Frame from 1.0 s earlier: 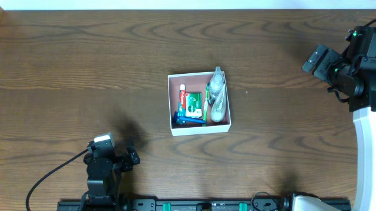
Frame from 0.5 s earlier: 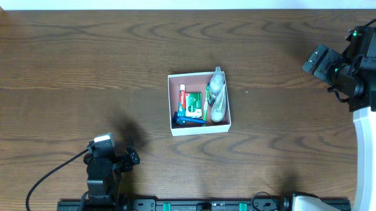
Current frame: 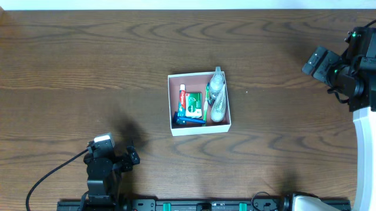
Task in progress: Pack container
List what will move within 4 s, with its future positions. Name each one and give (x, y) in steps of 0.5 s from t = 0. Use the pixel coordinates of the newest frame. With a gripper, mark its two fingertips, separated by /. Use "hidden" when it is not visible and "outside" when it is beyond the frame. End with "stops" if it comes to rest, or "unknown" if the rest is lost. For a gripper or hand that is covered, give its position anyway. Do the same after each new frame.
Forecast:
right gripper: (305, 70)/(318, 51) (304, 110)/(317, 97) (288, 137)/(310, 142) (282, 140)/(305, 144) (278, 142)/(301, 145) stops

